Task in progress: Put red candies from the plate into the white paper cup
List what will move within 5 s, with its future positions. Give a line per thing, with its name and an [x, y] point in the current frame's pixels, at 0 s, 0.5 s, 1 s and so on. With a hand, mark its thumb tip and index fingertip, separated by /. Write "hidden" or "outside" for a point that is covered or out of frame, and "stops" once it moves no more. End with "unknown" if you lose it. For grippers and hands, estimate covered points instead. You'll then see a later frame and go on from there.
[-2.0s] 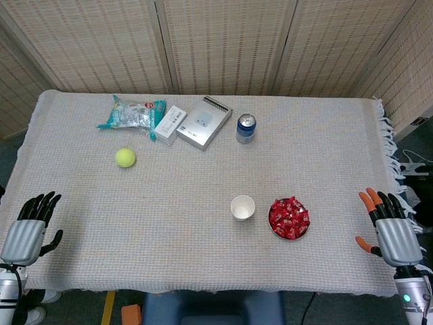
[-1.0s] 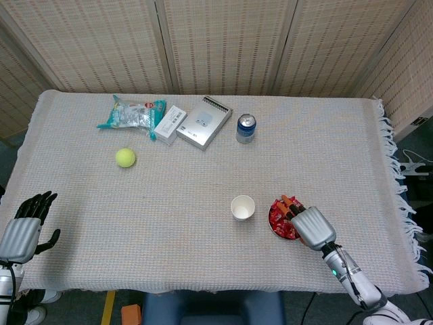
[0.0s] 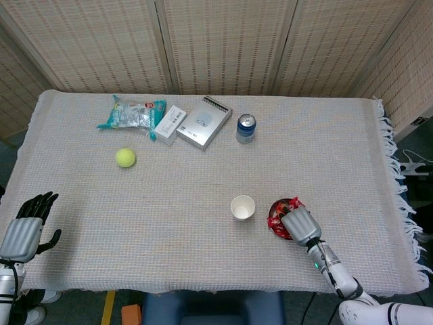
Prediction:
red wrapped candy: [298, 204] [298, 204] [313, 219] stops
red wrapped candy: [273, 221] [273, 219] [273, 217] [272, 213] [273, 213] [266, 213] hidden hidden hidden hidden hidden
red wrapped candy: [277, 225] [277, 225] [276, 223] [274, 220] [274, 217] hidden [277, 212] stops
right robot hand: [283, 228]/[278, 211] [284, 227]/[281, 216] [284, 226]/[283, 219] [281, 224]/[280, 216] [279, 220]/[277, 212] [271, 214]/[267, 202] [252, 210]/[247, 198] [240, 209]/[234, 196] [240, 209]/[234, 195] [240, 209]/[235, 193] [246, 207]/[239, 185]

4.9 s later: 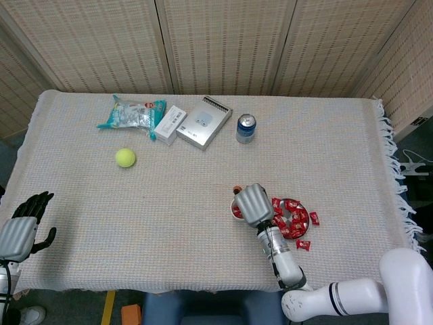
red wrapped candy: hidden [248, 191] [247, 191] hidden [246, 190] [245, 190] [243, 198] [240, 206] stops
right robot hand: [242, 209]/[236, 189] [260, 196]/[252, 167] [252, 197]/[245, 178] [247, 196]/[241, 185] [246, 194]/[242, 186] [247, 193]/[242, 185] [245, 201]/[240, 191] [245, 209]/[237, 191] [271, 227]/[259, 207] [296, 243]/[288, 227] [304, 248]/[299, 237]

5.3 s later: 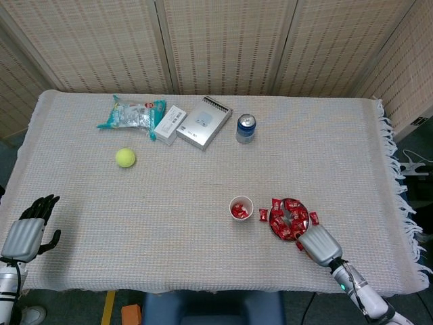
red wrapped candy: [314, 218] [314, 218] [314, 218] [314, 218] [314, 218] hidden [314, 218] [314, 220] [307, 215] [281, 209] [245, 205]
red wrapped candy: [301, 244] [300, 243] [274, 225] [247, 207] [238, 207] stops
right robot hand: [303, 248]/[298, 239] [302, 247]/[297, 238] [276, 229]/[272, 220] [249, 210]/[244, 201] [248, 210]/[241, 197] [288, 212]/[278, 190] [317, 226]/[308, 205] [316, 226]/[311, 215] [309, 220]/[305, 210] [282, 214]/[278, 204] [247, 210]/[241, 199]

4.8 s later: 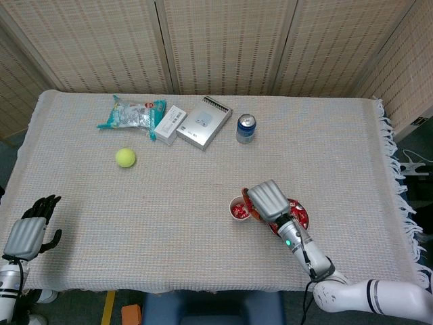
red wrapped candy: [249, 205] [238, 204] stops
red wrapped candy: hidden [273, 204] hidden [273, 204] [272, 205] [269, 205] [272, 206] hidden [256, 204] [245, 206] [238, 208]
right robot hand: [251, 211]/[246, 202] [240, 210]/[232, 194] [262, 210]/[248, 182] [279, 212]/[269, 193] [276, 210]/[271, 200] [272, 210]/[267, 201] [274, 210]/[270, 201] [274, 210]/[271, 202] [261, 210]/[258, 201] [246, 210]/[240, 198] [240, 212]/[231, 191]

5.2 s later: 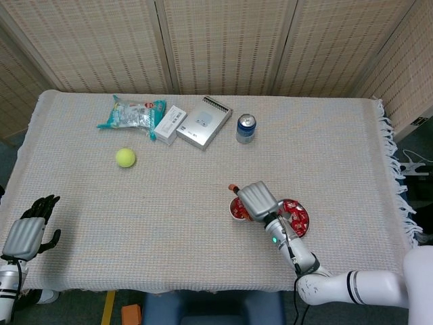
red wrapped candy: hidden hidden hidden [263, 215] [263, 215] [263, 215] [263, 216] [265, 216] [259, 209] [245, 207] [239, 209]
right robot hand: [242, 212]/[230, 187] [242, 210]/[227, 179] [257, 211]/[243, 183] [275, 217]/[265, 198] [267, 220]/[260, 204] [262, 219]/[258, 208] [262, 219]/[259, 211] [265, 219]/[262, 210] [260, 213]/[257, 204] [247, 212]/[238, 192] [267, 213]/[255, 188]

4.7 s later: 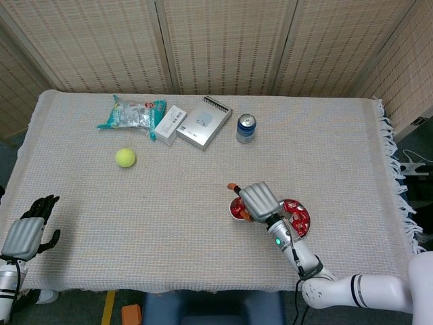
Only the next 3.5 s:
red wrapped candy: hidden [276, 214] [276, 214] [276, 214] [277, 214] [281, 215] [259, 208] [240, 205]
right robot hand: [242, 213]/[229, 186] [283, 213]/[272, 190] [283, 221]/[275, 204] [281, 219]/[275, 208] [279, 218]/[275, 210] [283, 219]/[279, 210] [261, 213]/[258, 204] [245, 212]/[238, 195]

